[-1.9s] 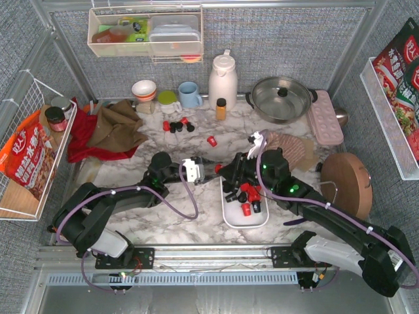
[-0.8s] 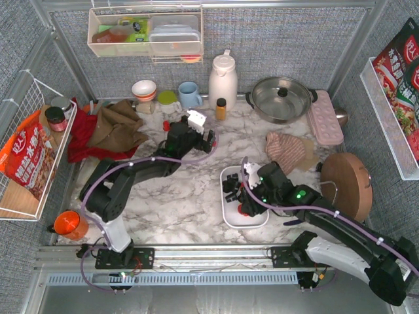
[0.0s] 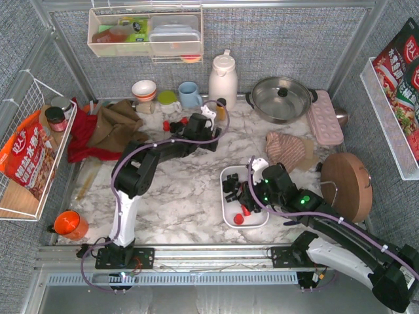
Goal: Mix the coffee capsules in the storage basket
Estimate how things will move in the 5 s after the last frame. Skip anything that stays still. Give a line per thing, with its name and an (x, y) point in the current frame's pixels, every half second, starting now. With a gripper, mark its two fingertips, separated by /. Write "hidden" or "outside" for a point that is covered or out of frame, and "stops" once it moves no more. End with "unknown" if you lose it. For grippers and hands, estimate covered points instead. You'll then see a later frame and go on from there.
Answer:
red coffee capsule: hidden hidden hidden (211, 144) (209, 166) (217, 171) (217, 172) (219, 172) hidden hidden (241, 211)
robot's left gripper: (203, 138)/(218, 143) (211, 136)/(223, 145) (210, 140)/(217, 145) (207, 141)/(214, 148) (208, 163)/(212, 174) (218, 169)/(219, 181) (220, 170)/(221, 182) (220, 164)/(223, 186) (192, 147)/(207, 163) (173, 122)/(193, 125) (169, 132)/(189, 133)
robot's right gripper: (240, 201)/(250, 194) (240, 200)/(250, 194) (240, 200)/(250, 194) (239, 195)/(249, 188) (225, 184)/(235, 179) (212, 177)/(220, 173) (215, 177)/(224, 173) (216, 176)/(220, 174) (232, 192)/(238, 189) (233, 216)/(243, 209) (237, 200)/(250, 191)

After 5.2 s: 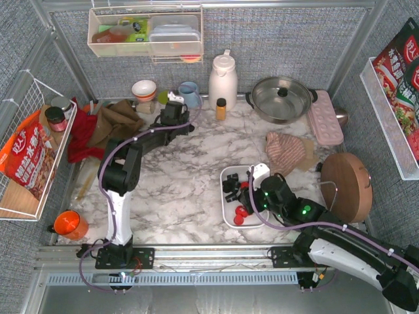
black coffee capsule: hidden hidden hidden hidden hidden hidden (205, 162) (220, 175) (221, 177) (223, 178) hidden
robot's left gripper: (169, 127)/(185, 127) (173, 123)/(186, 124) (176, 123)/(184, 124) (173, 129)/(182, 131) (173, 129)/(180, 130) (175, 133)/(183, 135) (205, 160)/(209, 169) (221, 171)/(223, 181) (223, 173)/(225, 184) (223, 173)/(225, 183) (215, 157)/(225, 181)
robot's right gripper: (241, 200)/(255, 191) (242, 199)/(255, 190) (241, 199)/(255, 190) (241, 198)/(255, 190) (241, 198)/(255, 189) (240, 194)/(253, 186) (231, 182)/(246, 174) (220, 177)/(239, 169) (218, 177)/(234, 173) (220, 177)/(229, 175) (230, 179)/(239, 176)

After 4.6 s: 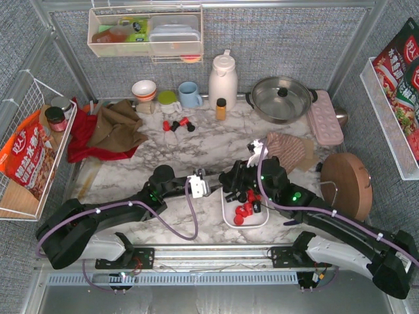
black coffee capsule: (224, 178) hidden (230, 207) (231, 207) (231, 209) (231, 208) (231, 206) (231, 207) (233, 211) stops
red coffee capsule: (166, 126) (166, 126) (166, 126) hidden hidden (166, 126) (176, 136) (202, 159) (227, 200) (229, 205) (229, 205)
robot's left gripper: (223, 172)/(226, 184) (207, 147)/(221, 167) (177, 126)/(197, 131) (163, 127)/(178, 128) (160, 122)/(170, 122) (163, 122)/(169, 122) (164, 119)/(170, 119) (203, 151)/(208, 154) (227, 182)/(234, 194) (184, 151)/(205, 155) (162, 132)/(172, 131)
robot's right gripper: (221, 177)/(230, 175) (231, 184)/(242, 181) (231, 200)/(248, 189) (237, 197)/(253, 186) (235, 197)/(251, 186) (235, 196)/(251, 185) (238, 194)/(255, 183) (236, 195)/(251, 183) (247, 189)/(265, 180) stops

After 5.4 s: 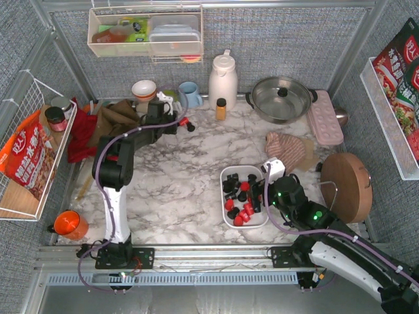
red coffee capsule: (238, 221) (238, 221) (238, 221) (238, 221) (238, 221) (238, 221) (234, 215) (227, 207) (222, 202) (219, 200) (219, 200)
red coffee capsule: (244, 215) (244, 215) (244, 215) (244, 215) (244, 215) (244, 215) (239, 210) (233, 203) (228, 198) stops
black coffee capsule: (233, 213) (233, 213) (233, 213) (233, 213) (233, 213) (233, 213) (229, 207) (223, 200) (218, 195) stops
red coffee capsule: (229, 205) (229, 205) (229, 205) (229, 205) (229, 205) (229, 205) (225, 199) (220, 192) (215, 187) stops
black coffee capsule: hidden hidden hidden (224, 164) (229, 188) (227, 194) (224, 188) (219, 181) (214, 177) stops
white storage basket: (244, 197) (244, 197) (244, 197) (244, 197) (244, 197) (244, 197) (240, 191) (235, 185) (229, 180) stops
robot's left gripper: (167, 126)/(177, 127) (172, 125)/(179, 126) (173, 132)/(179, 134) (225, 161)/(229, 166) (228, 169)/(240, 182) (186, 143)/(206, 146) (177, 130)/(196, 131) (176, 120)/(194, 123) (170, 115)/(184, 119) (177, 113)/(187, 119) (182, 121)/(187, 125)
robot's right gripper: (248, 191)/(266, 182) (248, 190)/(267, 181) (248, 189)/(267, 180) (254, 186)/(274, 180) (258, 190)/(275, 186) (262, 196)/(268, 196) (259, 192)/(259, 192) (248, 179)/(248, 179) (245, 174)/(250, 174) (248, 176)/(255, 175) (250, 176)/(257, 175)

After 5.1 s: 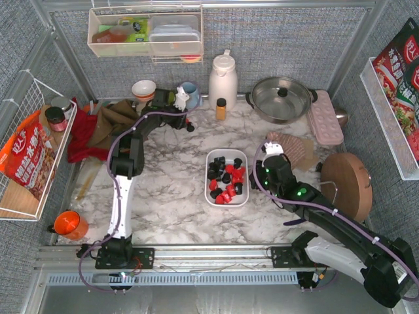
red coffee capsule: (184, 121) (201, 138) (215, 168) (220, 187) stops
black coffee capsule: (191, 127) hidden hidden hidden hidden hidden hidden hidden hidden hidden (221, 177)
robot's left gripper: (182, 122)/(186, 125) (183, 118)/(188, 121) (217, 167)/(222, 173) (205, 155)/(220, 165) (181, 127)/(197, 124) (182, 126)/(196, 122) (184, 131)/(194, 128) (181, 133)/(188, 131) (212, 159)/(220, 162) (212, 167)/(231, 176) (187, 166)/(208, 174)
robot's right gripper: (250, 176)/(258, 175) (253, 178)/(261, 178) (255, 180)/(264, 179) (253, 182)/(265, 180) (257, 181)/(269, 179) (258, 181)/(270, 179) (258, 180)/(270, 178) (258, 180)/(270, 178) (261, 179)/(277, 178) (267, 172)/(290, 173) (278, 159)/(300, 162)

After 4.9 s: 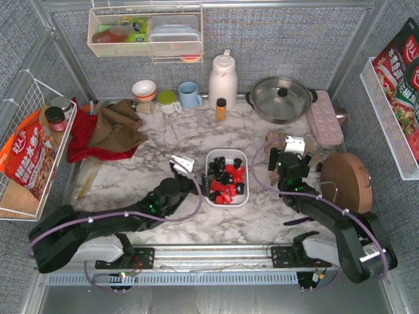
robot's left gripper: (193, 166)/(213, 174) (154, 171)/(176, 170) (129, 172)/(153, 168) (102, 176)/(124, 169) (101, 166)/(122, 158) (100, 164)/(120, 154) stops

